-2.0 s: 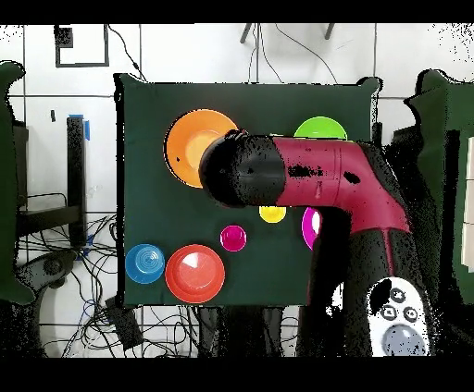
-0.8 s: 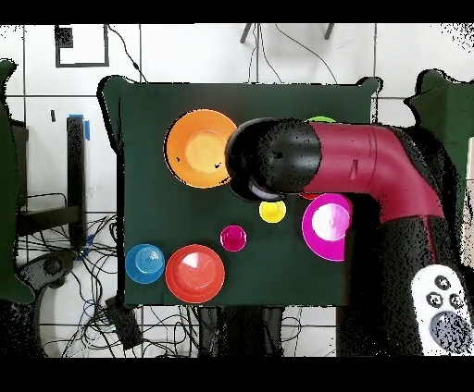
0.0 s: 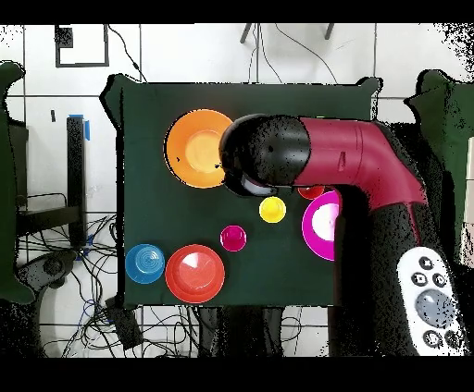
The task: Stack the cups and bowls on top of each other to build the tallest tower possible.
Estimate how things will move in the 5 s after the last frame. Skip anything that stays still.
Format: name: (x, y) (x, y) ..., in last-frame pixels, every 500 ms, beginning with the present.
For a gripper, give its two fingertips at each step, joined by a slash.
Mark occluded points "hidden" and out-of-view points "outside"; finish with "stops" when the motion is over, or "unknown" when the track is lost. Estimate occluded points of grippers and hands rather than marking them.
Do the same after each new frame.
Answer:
gripper: (248, 159)/(266, 165) (237, 142)/(257, 148) (236, 136)/(256, 141) (236, 136)/(256, 141) (236, 137)/(256, 143) (237, 139)/(256, 144) (236, 143)/(254, 148) (235, 142)/(253, 147) (237, 134)/(254, 139) (237, 130)/(255, 135) (235, 128)/(251, 133)

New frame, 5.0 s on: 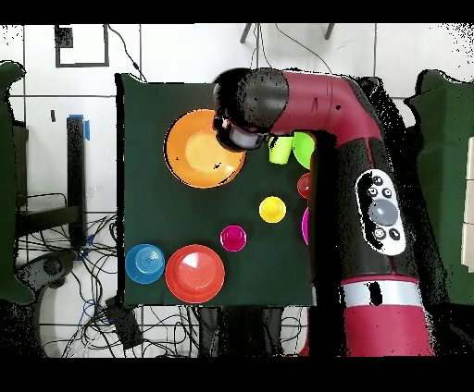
gripper: (234, 127)/(251, 133) (233, 130)/(249, 135) (232, 136)/(249, 142) (235, 128)/(254, 135) (258, 117)/(276, 125) (276, 134)/(294, 142) (286, 157)/(302, 165) (299, 161)/(315, 169) (299, 162)/(311, 173) (291, 171)/(299, 185) (295, 182)/(303, 196)

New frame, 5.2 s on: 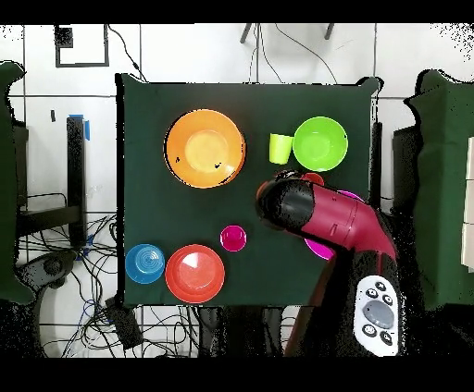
gripper: (297, 182)/(305, 196) (292, 178)/(299, 193) (280, 187)/(285, 202) (275, 193)/(278, 208) (279, 196)/(281, 211) (279, 200)/(282, 214) (277, 200)/(280, 214) (281, 200)/(283, 214) (289, 200)/(291, 214) (289, 203)/(292, 217) (283, 210)/(286, 224)

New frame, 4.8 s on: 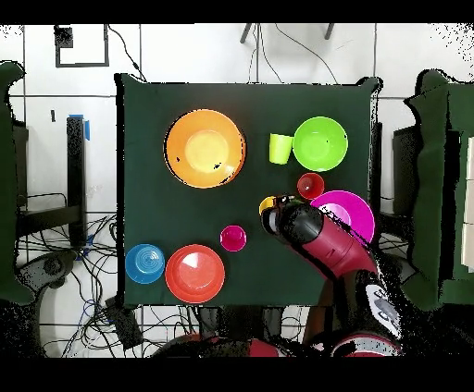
yellow cup: (272, 209) (272, 209) (272, 209) (272, 215) (273, 221) (270, 223) (273, 223) (274, 220) (274, 217) hidden hidden
gripper: (287, 206)/(289, 220) (282, 213)/(285, 227) (277, 221)/(280, 235) (276, 226)/(280, 239) (273, 232)/(277, 244) (274, 241)/(274, 241) (275, 239)/(275, 239) (278, 231)/(278, 231) (279, 225)/(279, 225) (278, 220)/(278, 220) (275, 219)/(275, 219)

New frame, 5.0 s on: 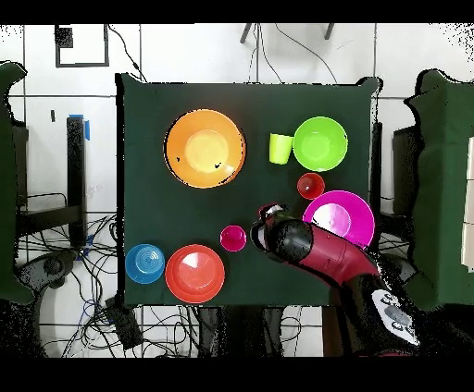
gripper: (275, 219)/(275, 219) (275, 219)/(275, 219) (277, 220)/(277, 220) (280, 221)/(280, 221) (275, 199)/(275, 199) (257, 180)/(270, 184) (248, 179)/(262, 183) (258, 176)/(273, 178) (271, 164)/(286, 164) (280, 157)/(296, 157) (291, 159)/(305, 159)

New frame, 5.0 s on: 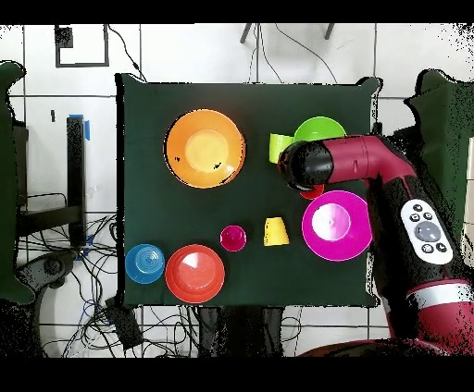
gripper: (293, 161)/(308, 160) (300, 164)/(315, 164) (299, 171)/(314, 171) (294, 177)/(309, 176) (289, 182)/(303, 181) (284, 187)/(298, 186) (283, 189)/(297, 188) (283, 189)/(297, 188) (286, 189)/(300, 188) (294, 188)/(308, 188) (297, 187)/(312, 186)

